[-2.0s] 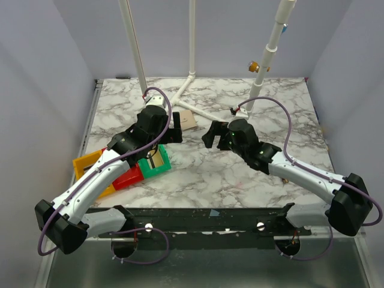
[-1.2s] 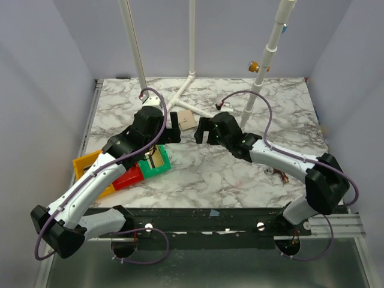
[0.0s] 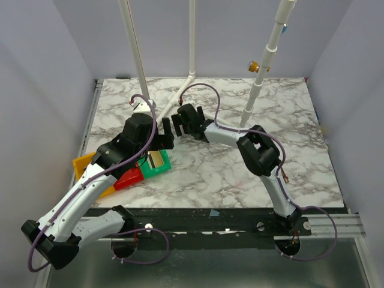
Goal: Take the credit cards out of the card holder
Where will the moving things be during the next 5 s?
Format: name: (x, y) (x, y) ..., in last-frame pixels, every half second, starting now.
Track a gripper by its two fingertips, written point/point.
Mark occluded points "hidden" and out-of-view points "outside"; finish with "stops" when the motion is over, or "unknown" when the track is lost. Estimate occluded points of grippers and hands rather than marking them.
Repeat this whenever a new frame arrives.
robot's left gripper: (149, 136)/(172, 136) (147, 138)/(171, 138) (147, 138)/(170, 138) (149, 139)/(172, 139) (155, 144)/(177, 142) (160, 149)/(182, 147) (164, 152)/(185, 150) (180, 159)/(201, 160) (192, 161)/(209, 163) (195, 165)/(207, 166) (196, 168)/(206, 169)
robot's right gripper: (179, 129)/(196, 123) (178, 124)/(195, 116) (177, 125)/(192, 119) (183, 129)/(197, 125) (197, 148)/(211, 146) (199, 174)/(216, 173) (199, 166)/(218, 167) (214, 169)/(230, 174) (208, 171)/(218, 174) (211, 175)/(214, 176) (212, 175)/(213, 175)

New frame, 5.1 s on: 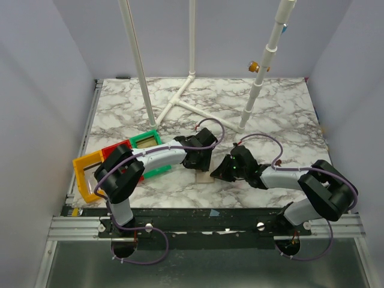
robot's left gripper: (196, 168)/(206, 169) (197, 167)/(203, 169) (199, 166)/(199, 166) (193, 164)/(193, 164) (193, 164)/(194, 164) (187, 170)/(187, 170) (184, 169)/(184, 169) (184, 168)/(184, 168) (185, 166)/(185, 166) (186, 163)/(187, 163) (185, 160)/(190, 160)
robot's right gripper: (212, 175)/(213, 175) (211, 175)/(212, 175) (211, 175)/(212, 175) (212, 171)/(218, 174) (204, 169)/(218, 171) (193, 172)/(210, 171) (195, 174)/(213, 171) (199, 171)/(214, 169) (209, 170)/(218, 169) (221, 175)/(227, 175) (224, 176)/(234, 176)

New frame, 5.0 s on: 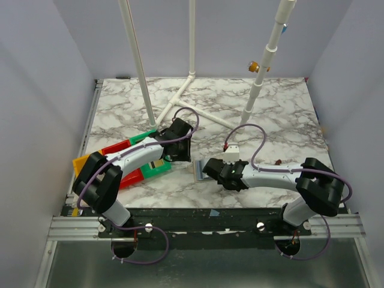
tan card holder: (206, 170) (206, 168) (207, 167) (207, 167) (209, 169) (212, 172) stops
robot's left gripper: (185, 160)/(190, 160) (190, 156)/(191, 156) (185, 160)/(186, 160) (183, 159)/(183, 159) (182, 159)/(183, 159) (185, 159)/(185, 159) (200, 164)/(200, 164) (213, 164)/(213, 164) (201, 159)/(201, 159) (194, 165)/(194, 165) (199, 163)/(200, 163)
robot's right gripper: (224, 176)/(234, 176) (217, 171)/(228, 171) (206, 157)/(216, 157) (199, 166)/(211, 163) (201, 166)/(208, 165) (213, 170)/(216, 170) (215, 171)/(223, 171) (223, 173)/(229, 173) (211, 164)/(216, 164) (211, 169)/(214, 169) (224, 170)/(227, 170)

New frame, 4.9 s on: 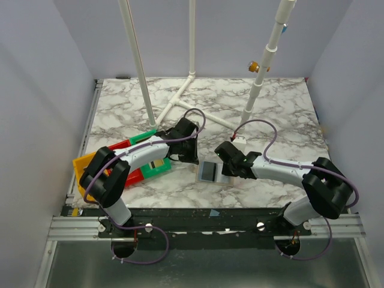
robot's left gripper: (198, 163)/(198, 163) (200, 165)/(201, 165) (200, 168)/(200, 168) (201, 169)/(201, 169) (202, 170)/(202, 170) (203, 170)/(204, 170) stops
robot's right gripper: (224, 170)/(227, 170) (224, 166)/(227, 167) (222, 164)/(225, 165) (216, 168)/(220, 169) (215, 170)/(219, 171) (215, 170)/(219, 172) (216, 170)/(218, 171) stops

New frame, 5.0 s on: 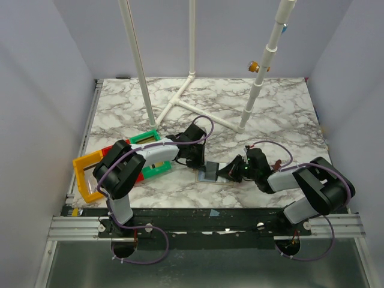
black credit card: (212, 171) (212, 171) (215, 171) (219, 171) (223, 169) (224, 167) (221, 159) (218, 149) (208, 140) (202, 139) (202, 141)
robot's left gripper: (205, 170)/(205, 170) (204, 169)/(204, 169) (204, 169)/(204, 169) (204, 169)/(204, 169) (204, 169)/(204, 169) (202, 169)/(203, 169) (198, 164)/(202, 164) (186, 153)/(202, 152) (190, 148)/(200, 144) (199, 144)/(203, 141) (202, 140)/(202, 140)
robot's right gripper: (217, 173)/(217, 173) (218, 172)/(218, 172) (221, 172)/(221, 172) (226, 173)/(226, 173) (228, 169)/(228, 169) (228, 167)/(228, 167) (228, 163)/(228, 163) (224, 152)/(224, 152) (213, 140)/(213, 140) (209, 139)/(209, 139) (209, 140)/(210, 142)

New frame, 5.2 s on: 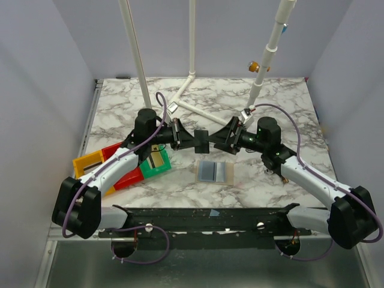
black credit card: (202, 142) (165, 151) (129, 161) (120, 164) (119, 163) (119, 163) (119, 163) (119, 163) hidden hidden hidden
robot's left gripper: (201, 143)/(201, 143) (169, 146)/(170, 146) (130, 157)/(130, 157) (123, 157)/(123, 157) (123, 154)/(123, 154) (115, 156)/(131, 147) (121, 152)/(140, 143) (163, 146)/(182, 143) (185, 156)/(202, 156) (185, 161)/(202, 161) (184, 165)/(200, 164)
robot's right gripper: (207, 138)/(214, 145) (214, 140)/(227, 147) (216, 142)/(230, 148) (216, 145)/(230, 149) (216, 145)/(230, 150) (216, 145)/(230, 150) (216, 145)/(230, 150) (215, 146)/(229, 151) (211, 151)/(226, 157) (209, 163)/(214, 164) (204, 173)/(204, 173)

